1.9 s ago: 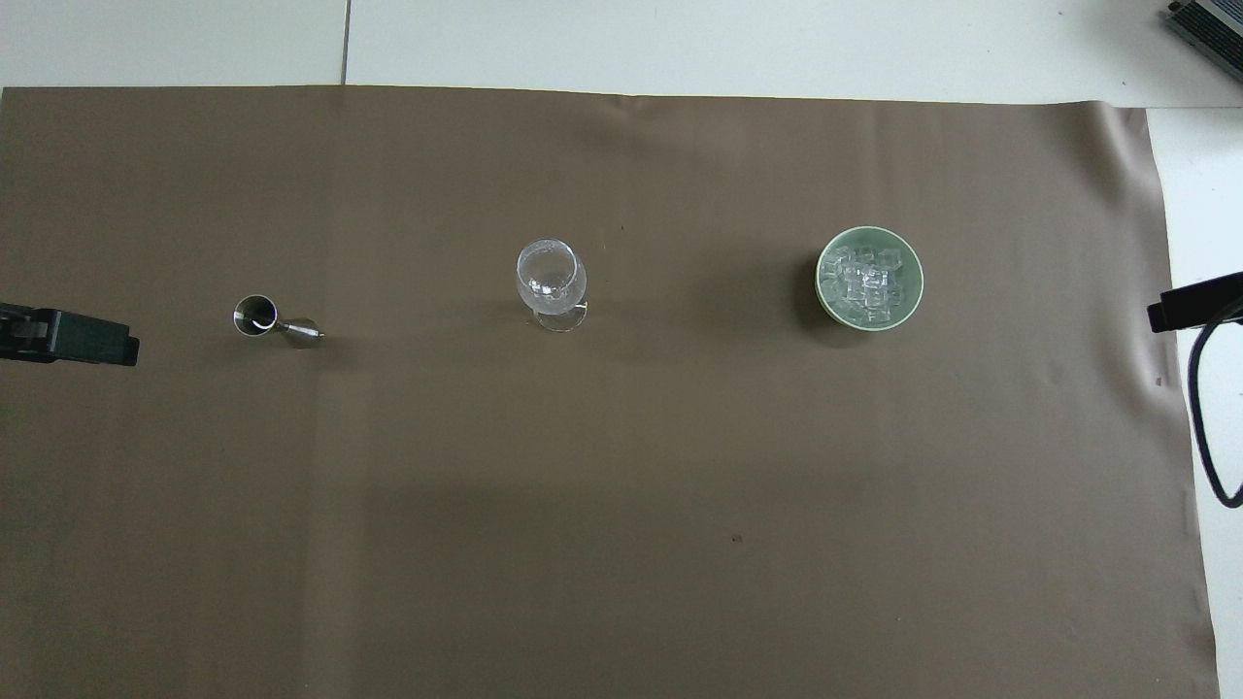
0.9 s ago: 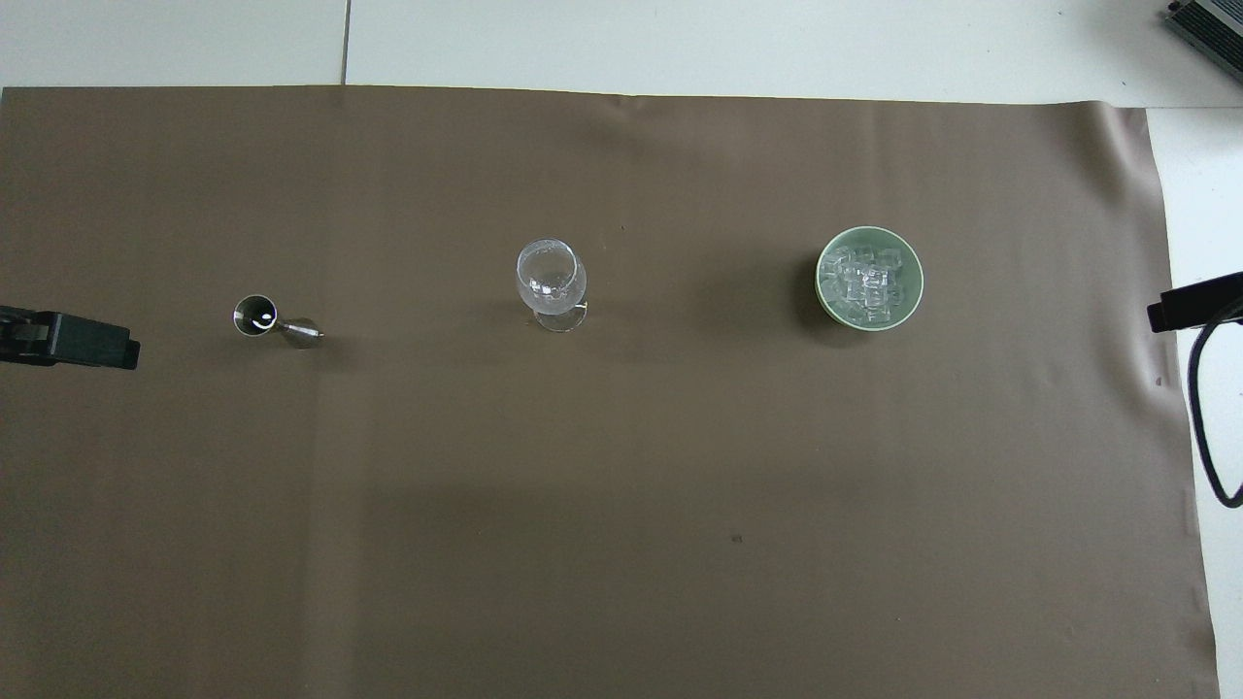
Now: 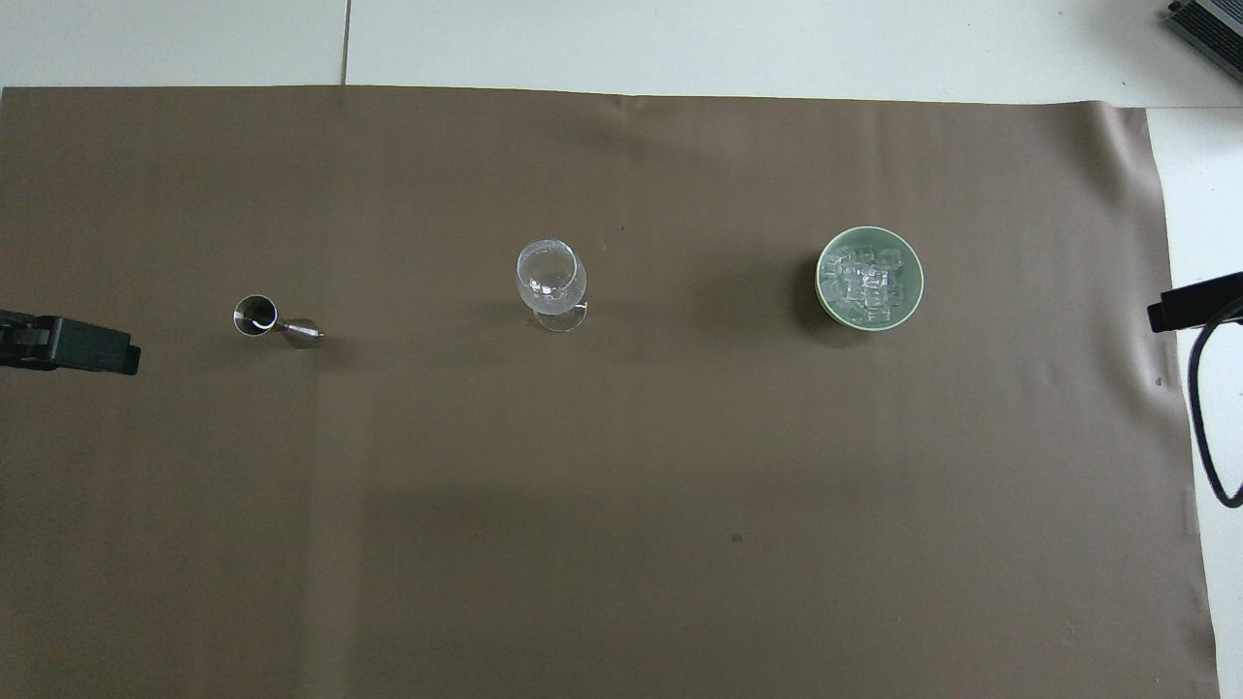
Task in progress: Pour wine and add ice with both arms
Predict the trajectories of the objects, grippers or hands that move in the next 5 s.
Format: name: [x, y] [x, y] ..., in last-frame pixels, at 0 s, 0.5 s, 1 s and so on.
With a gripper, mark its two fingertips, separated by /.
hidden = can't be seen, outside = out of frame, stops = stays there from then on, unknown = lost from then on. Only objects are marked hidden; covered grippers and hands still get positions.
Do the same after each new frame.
robot's left gripper: [113, 358]/[3, 354] [143, 367]/[46, 404] [135, 349]/[61, 413] [133, 337]/[74, 415] [160, 329]/[118, 409] [169, 318]/[139, 397] [187, 310]/[168, 384] [197, 296]/[188, 366] [220, 285]/[217, 354] [241, 296]/[242, 363] [257, 296]/[263, 362]

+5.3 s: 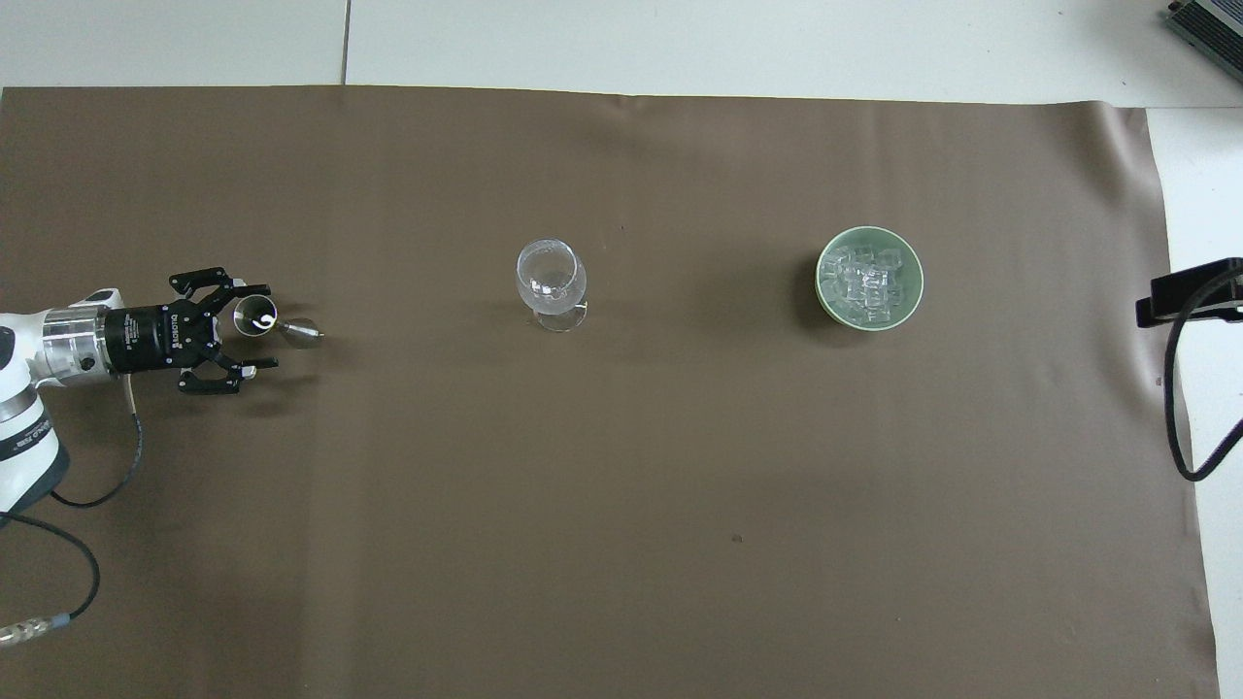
steel jigger: [276, 322] [276, 322] [276, 322] [276, 322] [276, 322] [276, 319] [276, 317] [276, 317] [287, 308] [323, 281] [377, 265]
robot's left gripper: [267, 291]/[274, 356] [279, 284]/[287, 350] [284, 290]/[291, 343] [288, 297]/[294, 336] [290, 301]/[294, 333] [292, 306]/[295, 328] [293, 310]/[295, 325] [294, 310]/[296, 325] [303, 297]/[304, 313] [348, 269]/[348, 287] [397, 261]/[397, 280]

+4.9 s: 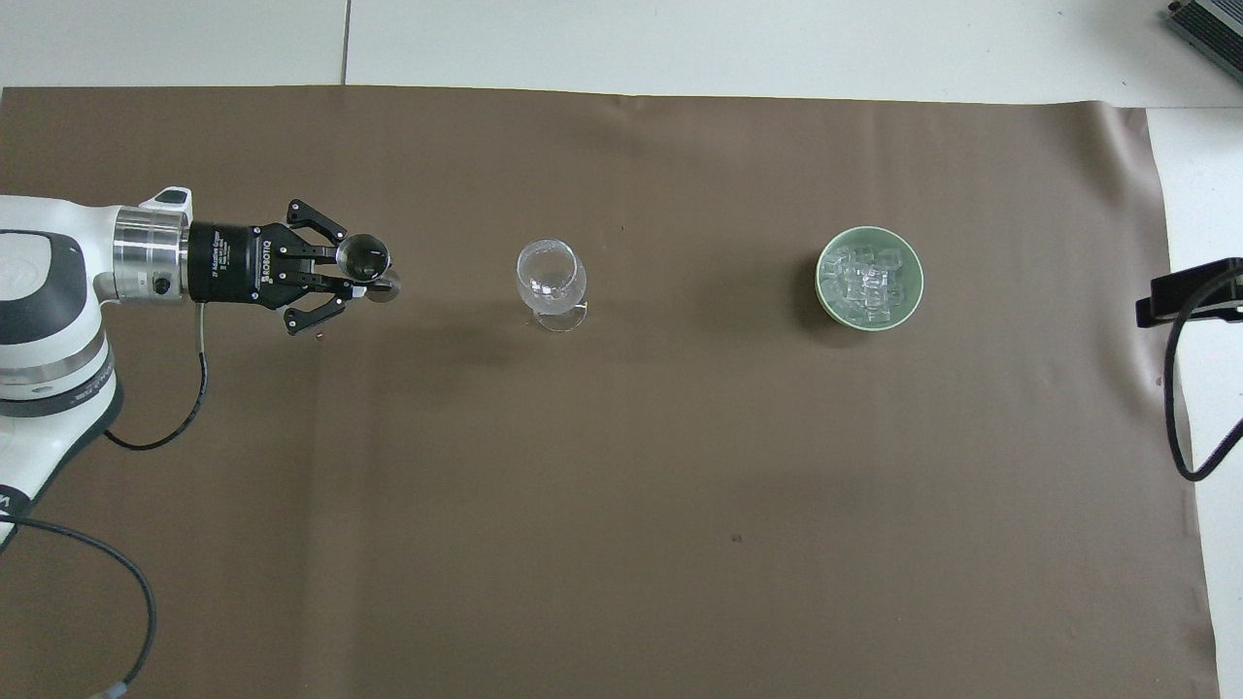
steel jigger: [371, 266] [405, 263] [430, 253] [450, 247] [467, 242] [477, 237] [485, 235] [480, 237] [484, 237] stops
robot's left gripper: [388, 262]/[388, 280] [422, 262]/[422, 281] [438, 252]/[440, 270] [460, 248]/[463, 266] [476, 240]/[480, 257] [478, 230]/[483, 248] [487, 230]/[491, 248] [479, 229]/[483, 247] [486, 226]/[489, 244] stops

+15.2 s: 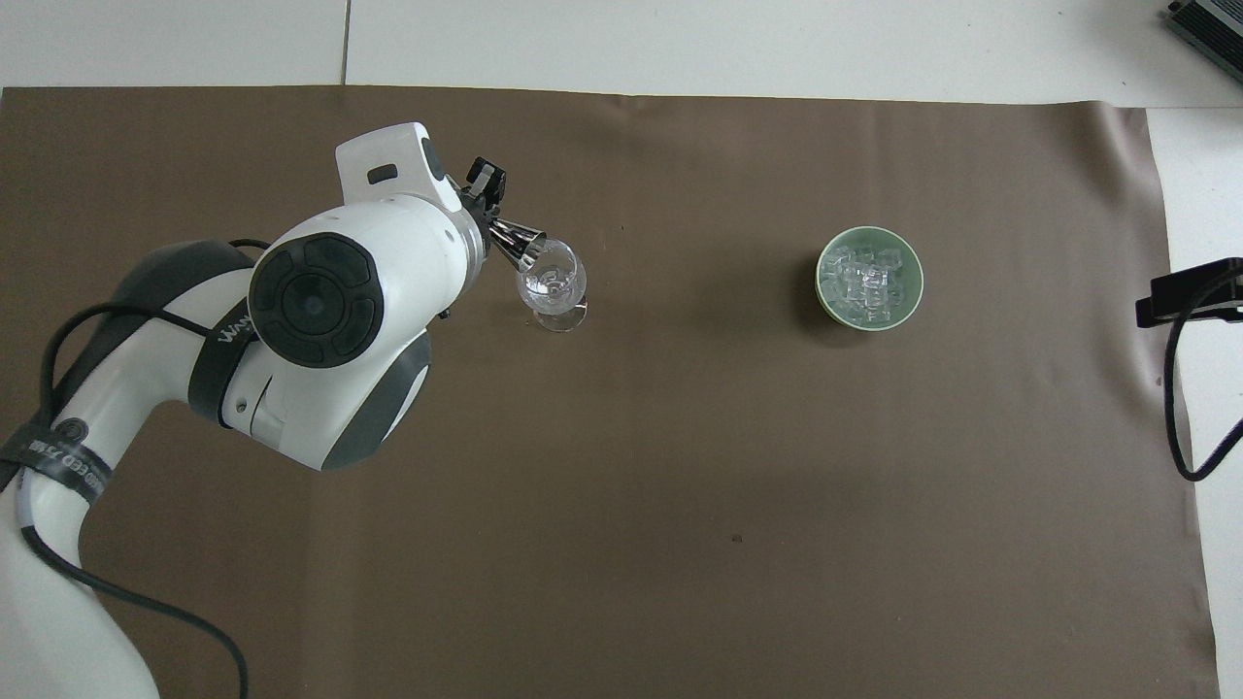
steel jigger: [505, 235] [478, 267] [426, 288] [370, 295] [327, 284] [292, 292] [283, 293] stops
robot's left gripper: [480, 215]/[474, 232] [460, 254]/[454, 273] [421, 279]/[418, 298] [376, 295]/[372, 313] [339, 283]/[337, 300] [303, 292]/[302, 307] [299, 289]/[299, 304] stops
robot's right gripper: outside/[1147, 313] outside/[1147, 313] outside/[1147, 313] outside/[1147, 313] outside/[1147, 313] outside/[1147, 313] outside/[1147, 313] outside/[1143, 314] [1124, 332]/[1028, 327] [961, 314]/[886, 313] [927, 297]/[857, 297]

